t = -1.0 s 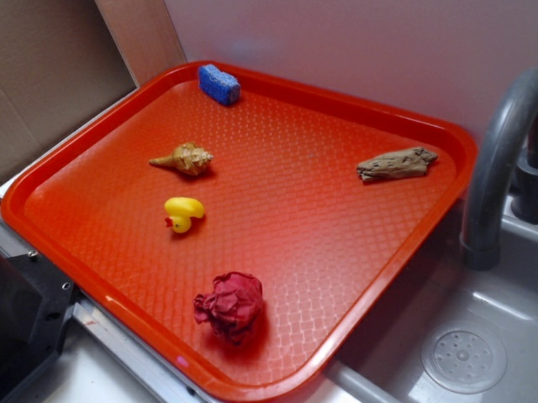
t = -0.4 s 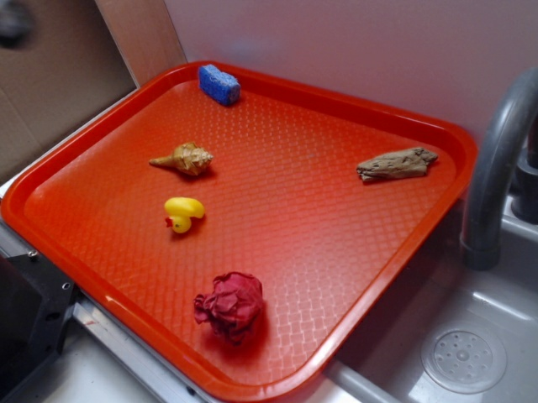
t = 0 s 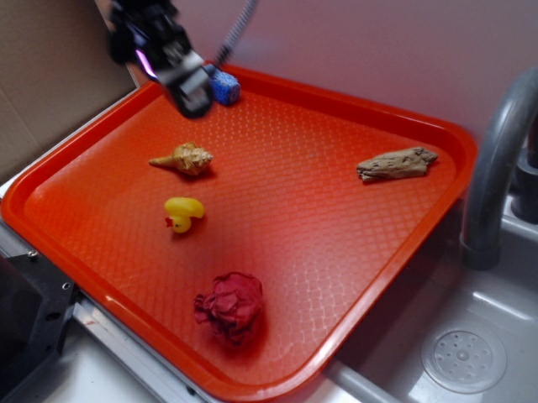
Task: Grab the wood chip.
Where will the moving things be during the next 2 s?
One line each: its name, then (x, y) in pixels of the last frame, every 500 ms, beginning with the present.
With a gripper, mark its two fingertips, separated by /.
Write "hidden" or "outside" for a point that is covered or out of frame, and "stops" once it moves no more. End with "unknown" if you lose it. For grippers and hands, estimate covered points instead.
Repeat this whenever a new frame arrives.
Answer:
wood chip: (397, 165) (397, 165) (397, 165) (402, 165) (417, 165)
robot's right gripper: (183, 67)/(213, 92) (258, 114)/(283, 146) (284, 123)/(310, 159) (383, 160)/(408, 204) (417, 153)/(442, 194)

